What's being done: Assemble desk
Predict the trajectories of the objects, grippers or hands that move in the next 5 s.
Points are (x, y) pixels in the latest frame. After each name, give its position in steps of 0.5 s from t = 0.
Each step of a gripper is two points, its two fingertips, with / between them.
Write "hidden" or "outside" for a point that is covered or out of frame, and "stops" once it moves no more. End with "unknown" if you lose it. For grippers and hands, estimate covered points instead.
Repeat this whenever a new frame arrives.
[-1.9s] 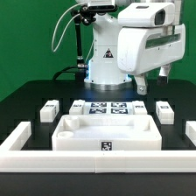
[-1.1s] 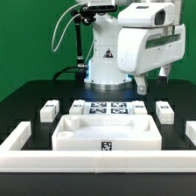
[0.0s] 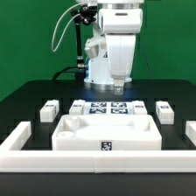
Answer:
white square tabletop: (107, 134) (107, 134) (107, 135) (107, 136) (113, 137) (141, 138) (144, 141) stops
gripper: (118, 92)/(116, 83) (103, 122)/(103, 110) (105, 127)/(105, 118) (105, 123)/(105, 122) (105, 123)/(105, 122) (135, 125)/(134, 124) (139, 128)/(139, 127) (139, 130)/(138, 125) (140, 134)/(137, 122) (140, 133)/(137, 122) (142, 112)/(150, 102)

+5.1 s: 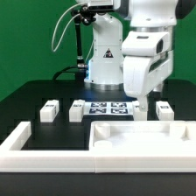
white table leg: (165, 112) (165, 112) (165, 112) (165, 112) (165, 112) (165, 112) (165, 112) (166, 112) (168, 112) (172, 104) (175, 84)
gripper: (147, 108)/(158, 99) (159, 107)/(180, 100) (160, 107)/(188, 105) (159, 106)/(187, 105) (159, 105)/(188, 104) (160, 105)/(187, 105) (160, 111)/(187, 110) (159, 115)/(184, 115) (166, 115)/(177, 115) (166, 114)/(178, 113) (173, 78)/(185, 77)

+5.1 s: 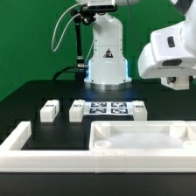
white table leg: (175, 79) (182, 78) (188, 77) (194, 76) (193, 88) (192, 100) (193, 106) (194, 112) (194, 113) (194, 115) (193, 117)
gripper: (174, 81)/(187, 80) (180, 65)/(194, 63) (183, 62)/outside (194, 52)/outside (191, 63)/outside (189, 74)/outside (189, 77)/outside (194, 84)/outside (193, 83)/outside (192, 88)/outside (191, 91)/outside

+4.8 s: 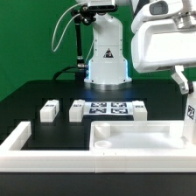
gripper: (191, 91)/outside (190, 91)/outside (181, 93)/outside (181, 93)/outside (183, 99)/outside (179, 97)/outside (184, 96)/outside (189, 94)/outside (191, 93)/outside (188, 93)/outside (183, 102)/outside

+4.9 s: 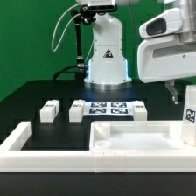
gripper: (183, 102)/outside (183, 102)/outside (190, 103)/outside (187, 101)/outside (190, 101)/outside (179, 100)/outside (176, 103)/outside (186, 103)/outside (188, 101)/outside (190, 99)/outside (194, 98)/outside

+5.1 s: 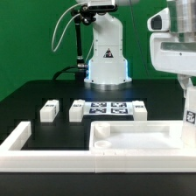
white square tabletop: (145, 141) (145, 141) (145, 141) (145, 141) (145, 141) (145, 141) (145, 141) (145, 141) (145, 141) (145, 141) (139, 139)
white table leg: (192, 120) (191, 121) (191, 121) (191, 121) (191, 121) (192, 121) (191, 121) (191, 121) (191, 121) (192, 121) (188, 121)
gripper: (191, 98)/outside (180, 101)/outside (181, 105)/outside (188, 104)/outside (186, 102)/outside (189, 101)/outside (187, 99)/outside (178, 102)/outside (182, 103)/outside stops

